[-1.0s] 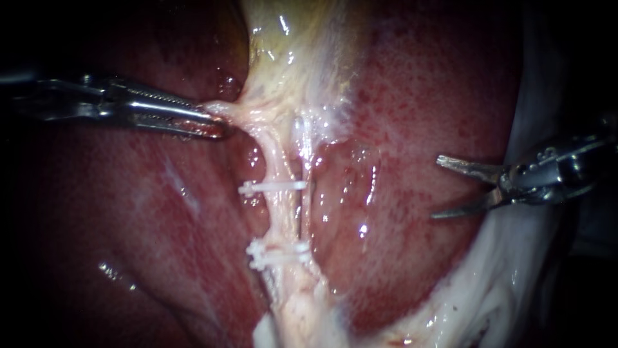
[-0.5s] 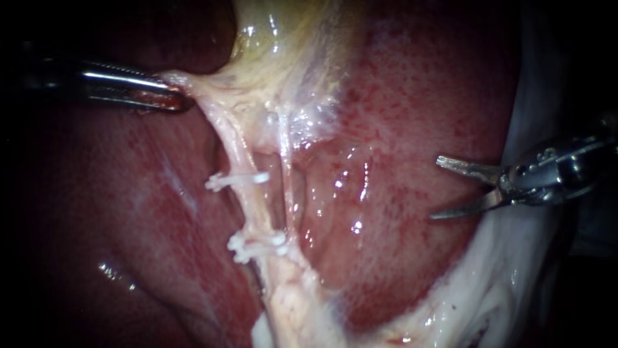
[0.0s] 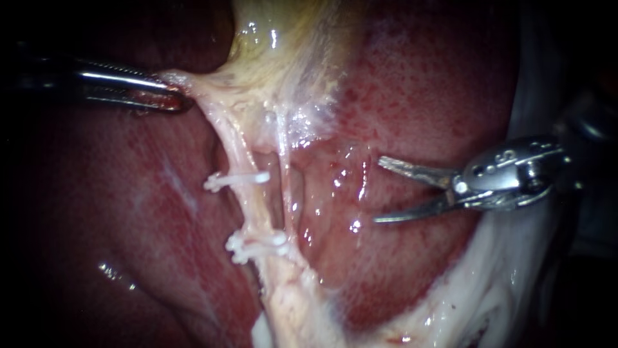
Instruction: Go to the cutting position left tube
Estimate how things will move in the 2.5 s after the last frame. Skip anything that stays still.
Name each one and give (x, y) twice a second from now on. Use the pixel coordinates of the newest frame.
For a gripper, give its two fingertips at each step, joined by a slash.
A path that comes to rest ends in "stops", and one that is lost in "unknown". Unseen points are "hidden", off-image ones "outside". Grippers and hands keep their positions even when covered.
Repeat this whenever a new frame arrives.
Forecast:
right gripper: (380, 160)/(374, 219) (293, 180)/(285, 233) (281, 185)/(275, 234) (267, 198)/(264, 243) (223, 203)/(228, 246) (191, 197)/(198, 239)

